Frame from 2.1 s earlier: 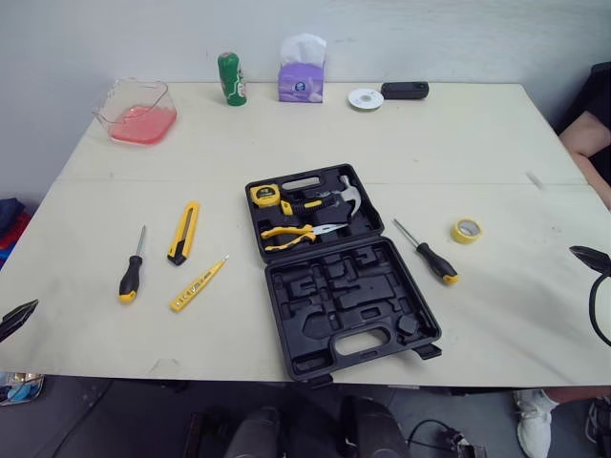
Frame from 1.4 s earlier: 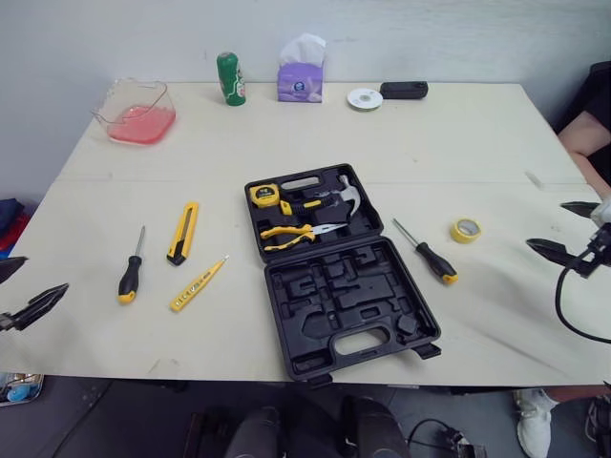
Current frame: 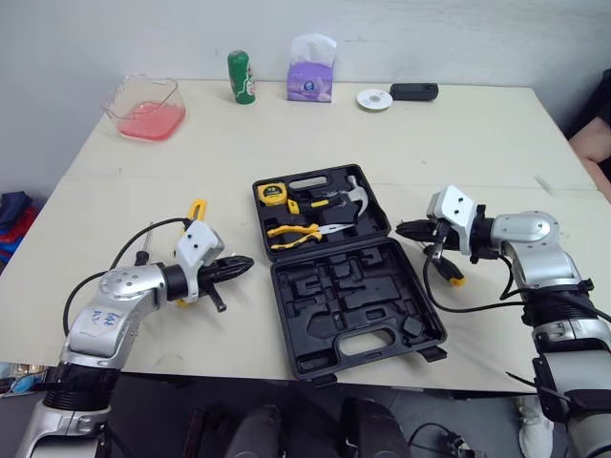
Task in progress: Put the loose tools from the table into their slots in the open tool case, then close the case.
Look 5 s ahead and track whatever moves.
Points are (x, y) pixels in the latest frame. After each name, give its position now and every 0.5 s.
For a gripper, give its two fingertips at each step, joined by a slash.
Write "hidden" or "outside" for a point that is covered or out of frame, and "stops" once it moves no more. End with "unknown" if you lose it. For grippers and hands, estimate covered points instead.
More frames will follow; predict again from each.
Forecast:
black tool case: (343, 270) (341, 270) (335, 273) (328, 277) stops
left gripper: (252, 259)/(254, 262) (263, 259)/(264, 263) (267, 256)/(268, 261) (263, 252)/(263, 256) (223, 248)/(223, 253) (82, 252)/(100, 264) outside (0, 272)/(14, 295) (29, 274)/(52, 291) (76, 277)/(116, 286) (109, 278)/(153, 281)
right gripper: (395, 231)/(396, 226) (390, 235)/(391, 231) (387, 245)/(388, 241) (387, 256)/(388, 252) (419, 252)/(420, 248) (506, 258)/(527, 236) (572, 281)/(600, 243) (545, 272)/(574, 235) (484, 267)/(512, 223) (434, 276)/(449, 221) (402, 283)/(408, 222)

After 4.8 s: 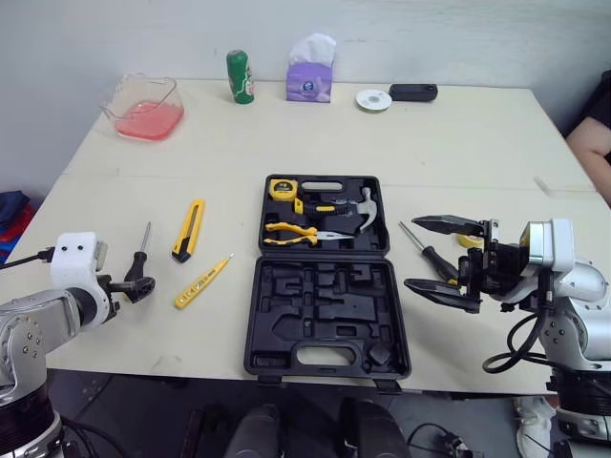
black and yellow screwdriver: (137, 267) (140, 266) (131, 255) (194, 225) (281, 237) (306, 263) (304, 267) (306, 267) (301, 266) stops
left gripper: (105, 279)/(154, 282) (116, 277)/(152, 280) (118, 267)/(143, 268) (177, 233)/(191, 245) (261, 236)/(261, 255) (288, 257)/(282, 272) (288, 261)/(283, 275) (290, 261)/(287, 276) (299, 253)/(295, 270) (311, 240)/(303, 249) (316, 253)/(311, 258)
right gripper: (404, 281)/(411, 220) (398, 286)/(404, 223) (393, 285)/(400, 222) (412, 282)/(424, 223) (433, 292)/(448, 237) (438, 303)/(453, 250) (436, 305)/(451, 252) (435, 303)/(451, 249) (434, 303)/(450, 250) (432, 300)/(450, 247) (429, 296)/(447, 245)

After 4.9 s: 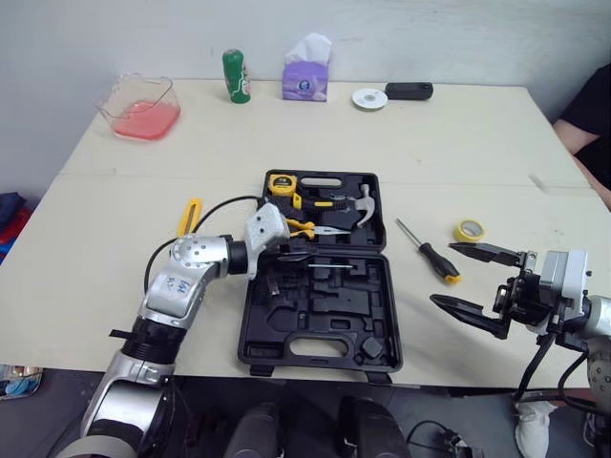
black and yellow screwdriver: (433, 256) (434, 257) (432, 259) (431, 260) (430, 259) (429, 257) (428, 256) (428, 256) (431, 257) (425, 205) (381, 241)
yellow voltage tester pen: (200, 280) hidden hidden (200, 285) (199, 286) (196, 288) (194, 290) (193, 291) (198, 286) (191, 290) (192, 290)
left gripper: (316, 252)/(311, 257) (315, 257)/(311, 262) (313, 260)/(309, 265) (246, 239)/(255, 260) (201, 223)/(219, 257) (200, 222)/(221, 260) (200, 221)/(222, 262) (259, 234)/(269, 291) (284, 247)/(290, 310) (257, 251)/(262, 312) (236, 263)/(243, 321)
right gripper: (430, 297)/(448, 245) (425, 293)/(444, 242) (423, 292)/(444, 243) (464, 284)/(497, 247) (483, 279)/(522, 251) (471, 281)/(507, 255) (458, 282)/(491, 259) (422, 280)/(452, 259) (427, 273)/(448, 260) (429, 228)/(447, 211) (389, 257)/(400, 240)

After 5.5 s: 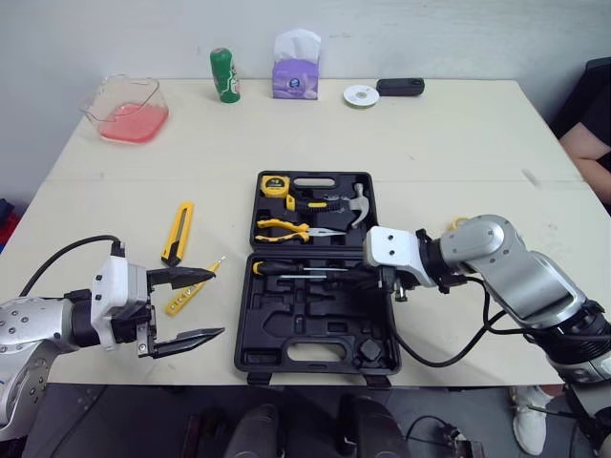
left gripper: (216, 275)/(225, 329) (215, 276)/(225, 330) (215, 277)/(224, 331) (215, 278)/(224, 331) (215, 271)/(226, 324) (216, 270)/(227, 323) (215, 271)/(227, 324) (170, 264)/(192, 310) (107, 263)/(138, 299) (0, 279)/(33, 299) (17, 272)/(46, 296)
right gripper: (349, 286)/(354, 269) (348, 289)/(352, 271) (352, 292)/(355, 271) (368, 300)/(370, 266) (324, 282)/(326, 278) (323, 285)/(325, 280) (317, 285)/(319, 280) (369, 268)/(372, 253) (439, 259)/(451, 234) (553, 277)/(595, 246) (545, 278)/(587, 248)

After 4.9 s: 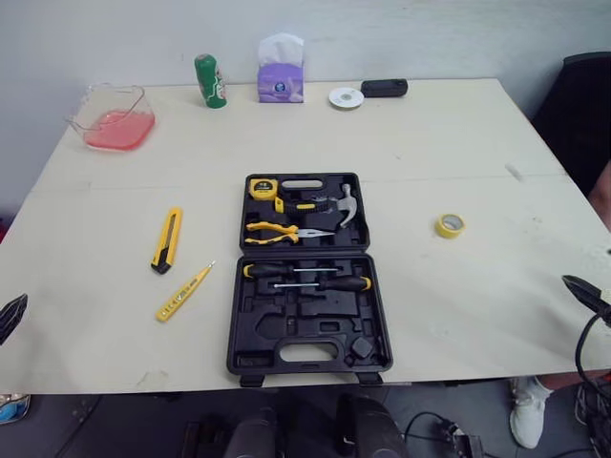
black tool case: (308, 274) (309, 274) (315, 274) stops
black and yellow screwdriver: (284, 270) (285, 270) (291, 269) (291, 269) (293, 269) stops
black and yellow screwdriver: (329, 284) (330, 284) (336, 284) stops
yellow voltage tester pen: (183, 294) (185, 293) (192, 290) (192, 290) (208, 264) (224, 238) (269, 269) (292, 292) stops
left gripper: (0, 272)/(27, 295) (84, 273)/(124, 300) (158, 287)/(197, 307) (167, 302)/(211, 305) (190, 270)/(217, 280) (212, 239)/(222, 254) (253, 264)/(254, 282) (280, 281)/(275, 299) stops
right gripper: (561, 277)/(607, 250) (480, 281)/(504, 242) (418, 309)/(427, 254) (399, 302)/(407, 243) (397, 285)/(409, 229) (394, 269)/(411, 215) (406, 291)/(420, 235) (416, 315)/(425, 259) (416, 317)/(425, 261) stops

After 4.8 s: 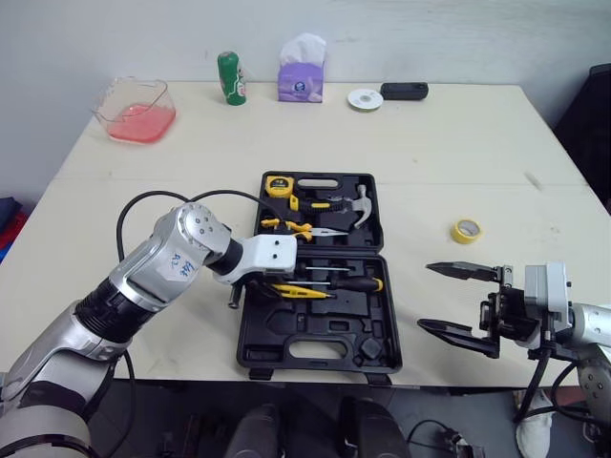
left gripper: (284, 281)/(280, 299) (285, 281)/(283, 302) (292, 286)/(293, 307) (293, 299)/(292, 308) (296, 303)/(294, 308) (297, 294)/(296, 298) (293, 283)/(291, 287) (279, 292)/(277, 296) (270, 293)/(269, 297) (270, 280)/(268, 284) (296, 290)/(293, 295)

